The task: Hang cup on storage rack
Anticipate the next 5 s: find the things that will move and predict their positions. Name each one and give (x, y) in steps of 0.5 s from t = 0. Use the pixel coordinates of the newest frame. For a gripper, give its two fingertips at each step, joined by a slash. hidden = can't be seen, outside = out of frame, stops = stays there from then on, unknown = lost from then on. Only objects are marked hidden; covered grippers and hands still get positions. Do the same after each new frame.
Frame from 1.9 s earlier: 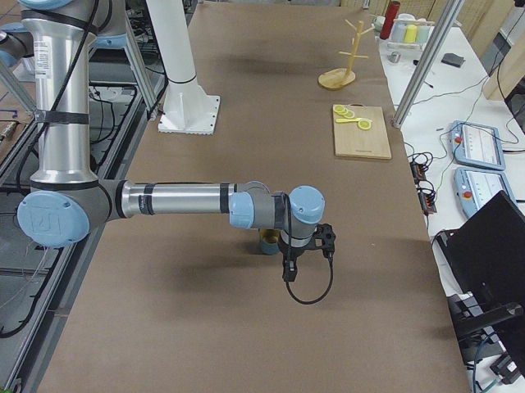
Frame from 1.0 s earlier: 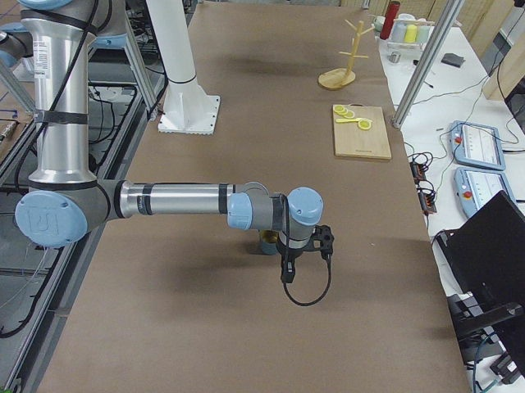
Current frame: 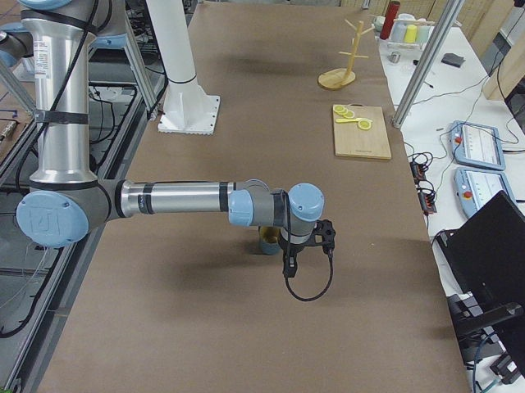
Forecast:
dark blue cup with yellow interior: (270, 238) (270, 238) (270, 238) (270, 238) (271, 236) (276, 220) (282, 204) (283, 169) (281, 125) (278, 114) (277, 113)
robot's left gripper: outside/(283, 3) outside/(284, 3) outside/(284, 4) outside/(284, 4) outside/(284, 3) outside/(284, 3) outside/(285, 3) outside/(287, 3) outside/(289, 3) (295, 1)/(289, 7) (295, 7)/(287, 12)
robot's right gripper: (285, 244)/(286, 272) (287, 236)/(289, 263) (284, 229)/(287, 254) (279, 233)/(283, 256) (274, 235)/(279, 255) (275, 243)/(275, 246) (284, 224)/(285, 225) (290, 166)/(291, 167) (284, 129)/(284, 130) (280, 118)/(281, 119) (280, 115)/(280, 116)

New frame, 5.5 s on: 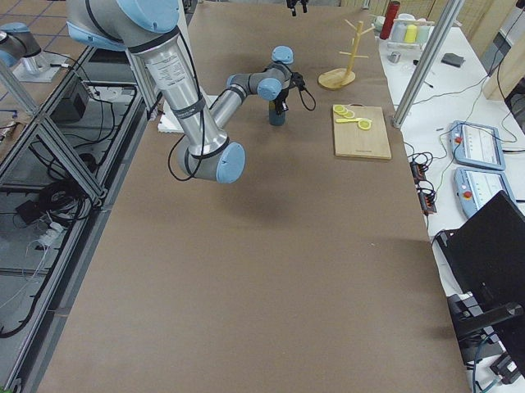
robot's left gripper: (301, 15)/(291, 18) (307, 24)/(294, 26) (305, 51)/(291, 53) (287, 78)/(272, 80) (278, 91)/(263, 94) (276, 97)/(262, 101) (276, 100)/(262, 103) (275, 102)/(262, 105) (274, 102)/(263, 105) (275, 103)/(264, 105) (273, 104)/(269, 105)
robot's right gripper: (278, 113)/(278, 115) (280, 103)/(285, 113) (293, 109)/(299, 126) (300, 134)/(308, 152) (302, 155)/(310, 173) (302, 158)/(311, 176) (302, 159)/(311, 177) (302, 160)/(311, 179) stops

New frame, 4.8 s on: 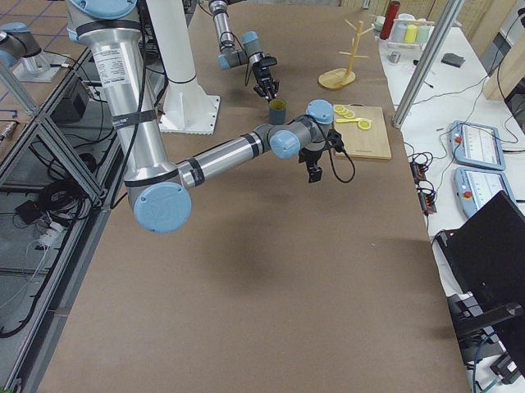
dark blue cup with yellow interior: (277, 112) (278, 107) (286, 97) (299, 85) (312, 72) (323, 63) (331, 56) (340, 49) (347, 44) (352, 41) (357, 38)
robot's left gripper: (273, 104)/(268, 105) (272, 101)/(269, 102) (273, 92)/(270, 92) (284, 83)/(282, 82) (300, 68)/(299, 67) (318, 56)/(319, 55) (327, 51)/(329, 49) (329, 45)/(332, 42) (336, 37)/(339, 33) (342, 32)/(344, 28) (346, 33)/(349, 29)
robot's right gripper: (301, 164)/(311, 182) (301, 164)/(311, 182) (303, 166)/(312, 184) (307, 182)/(315, 203) (308, 198)/(315, 221) (306, 204)/(312, 227) (307, 203)/(314, 226) (309, 202)/(316, 226) stops

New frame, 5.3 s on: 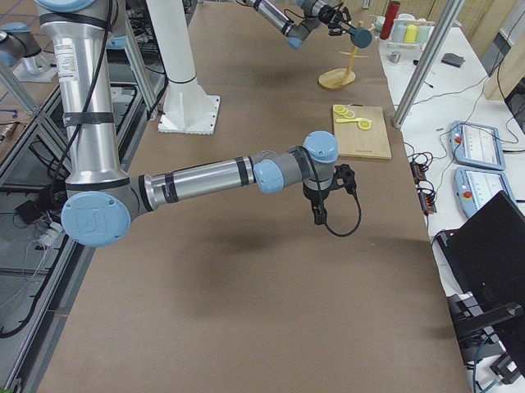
robot's left gripper: (348, 35)/(350, 31) (347, 35)/(350, 31) (345, 35)/(347, 31) (344, 36)/(346, 32) (343, 37)/(345, 33) (341, 38)/(344, 34) (339, 40)/(345, 32) (332, 41)/(342, 25) (322, 36)/(331, 19) (318, 34)/(323, 18) (317, 29)/(317, 18)

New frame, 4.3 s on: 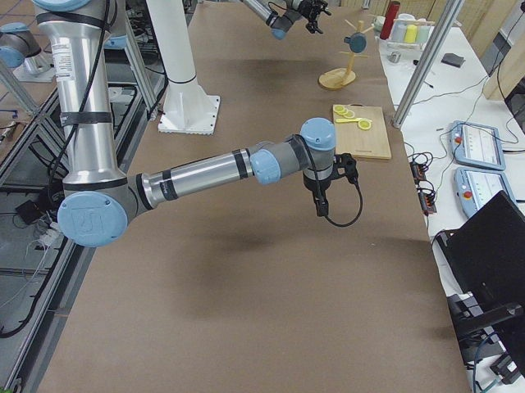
robot's left gripper: (319, 35)/(326, 18) (317, 33)/(319, 19) (318, 23)/(316, 15) (326, 7)/(323, 6) outside/(325, 4) outside/(321, 2) outside/(314, 2) (306, 5)/(305, 10) (301, 5)/(300, 10) (297, 3)/(295, 8) (287, 2)/(286, 8)
robot's right gripper: (313, 190)/(320, 214) (315, 193)/(321, 217) (308, 208)/(312, 233) (304, 226)/(308, 252) (301, 244)/(305, 271) (299, 251)/(302, 279) (298, 253)/(301, 281) (299, 254)/(302, 282) (298, 255)/(301, 283) (297, 256)/(300, 284) (297, 258)/(299, 287)

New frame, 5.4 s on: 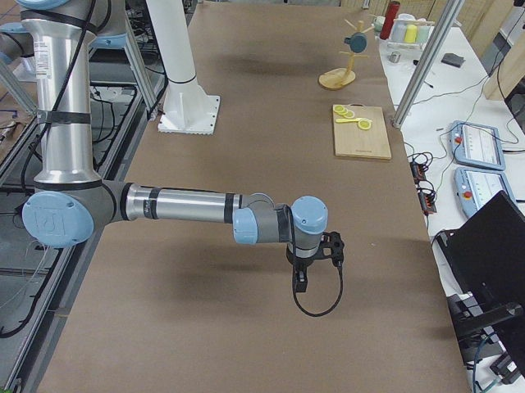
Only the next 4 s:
robot's right gripper: (296, 259)/(298, 287) (294, 260)/(295, 289) (293, 262)/(294, 291) (301, 254)/(302, 283) (302, 249)/(303, 277) stops

